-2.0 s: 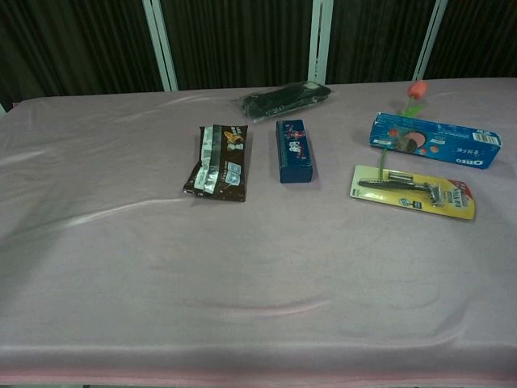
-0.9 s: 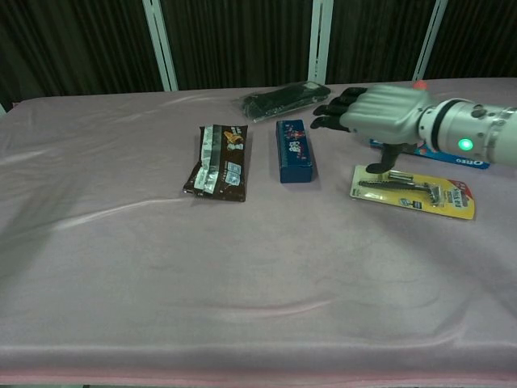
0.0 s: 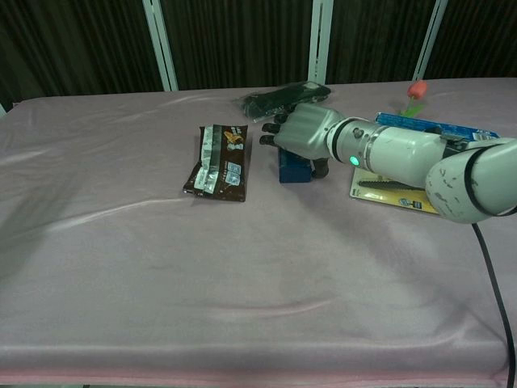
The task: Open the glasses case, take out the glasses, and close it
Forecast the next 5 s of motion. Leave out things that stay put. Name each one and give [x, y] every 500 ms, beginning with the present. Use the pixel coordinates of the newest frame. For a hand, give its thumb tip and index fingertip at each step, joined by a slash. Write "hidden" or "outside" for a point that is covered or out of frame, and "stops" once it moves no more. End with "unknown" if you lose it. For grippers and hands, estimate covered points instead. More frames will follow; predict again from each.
blue glasses case: [294, 151] [292, 152] [288, 161] [296, 206] [298, 221] [298, 221] [317, 220] [349, 217] [356, 216] stops
silver five-fingered robot hand: [313, 175]/[261, 141] [309, 175]/[269, 150] [305, 188]/[261, 165] [315, 232]/[254, 201] [327, 233]/[260, 199] [338, 213]/[279, 183] [354, 211]/[307, 185] [385, 211]/[345, 184] [395, 215]/[354, 185] [398, 215]/[357, 187] [397, 218]/[361, 192]

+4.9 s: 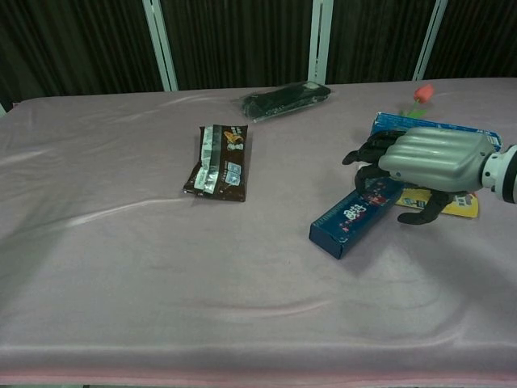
blue glasses case: [358, 217] [358, 217] [363, 219] [359, 217] [346, 222] [346, 222] [346, 222] [332, 238] [354, 263] [393, 258] [426, 231]
wire-frame glasses: hidden hidden hidden hidden [365, 227] [365, 227] [365, 227] [355, 242] [376, 255] [402, 234] [414, 205]
yellow razor pack: [417, 191] [417, 191] [418, 191] [418, 191] [418, 191] [418, 191] [418, 191] [418, 191] [418, 191] [418, 191] [409, 180]
silver five-fingered robot hand: [399, 218]/[361, 192] [388, 215]/[362, 195] [389, 212]/[370, 198] [376, 201]/[363, 192] [317, 179]/[291, 163] [345, 196]/[305, 175] [374, 244]/[332, 227] [377, 280]/[338, 265] [450, 310]/[399, 293] [490, 283]/[442, 271] [478, 239]/[440, 226]

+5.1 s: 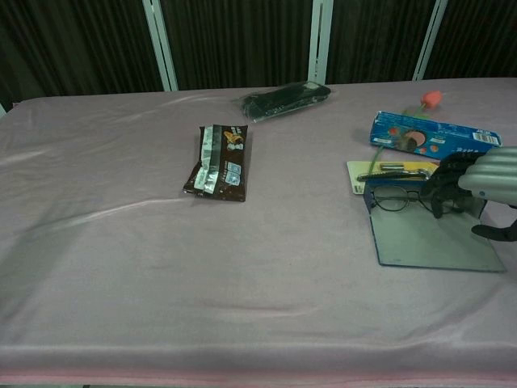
blue glasses case: [431, 225] [425, 207] [424, 205] [424, 205] [424, 205] [424, 205] [425, 205] [418, 201] [406, 191] [403, 191] [406, 161]
wire-frame glasses: [415, 200] [410, 188] [409, 186] [409, 186] [409, 186] [409, 186] [409, 186] [402, 180] [393, 174] [411, 203] [416, 212]
yellow razor pack: [406, 178] [395, 165] stops
silver five-fingered robot hand: [473, 230]/[438, 217] [458, 210]/[426, 197] [468, 187]/[435, 164] [407, 160]/[385, 136] [413, 174]/[394, 156] [414, 175]/[405, 164] [414, 174]/[406, 164] [407, 170]/[399, 158] [399, 159]/[391, 146] [399, 158]/[392, 146] [405, 128]/[400, 115]

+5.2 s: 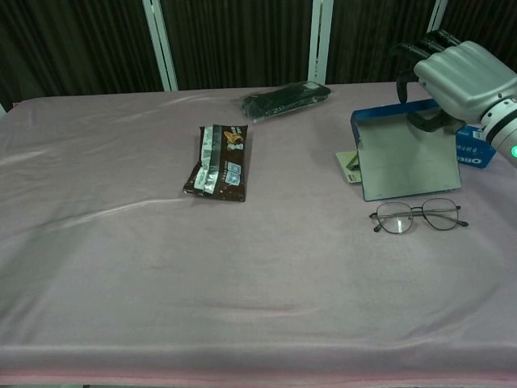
blue glasses case: [407, 150] [404, 162] [399, 167] stops
wire-frame glasses: [418, 216] [418, 216] [418, 216] [418, 216] [418, 216] [418, 216] [418, 215] [417, 214] [391, 206] [293, 217] [226, 231]
silver five-fingered robot hand: [408, 116]/[403, 102] [408, 136]/[390, 101] [415, 153]/[380, 95] [434, 177]/[405, 133] [438, 206]/[427, 189] [425, 212]/[420, 203] [418, 214]/[413, 206] [413, 211]/[408, 204] [389, 202]/[384, 197] [293, 214]/[289, 208] [231, 227]/[216, 208]

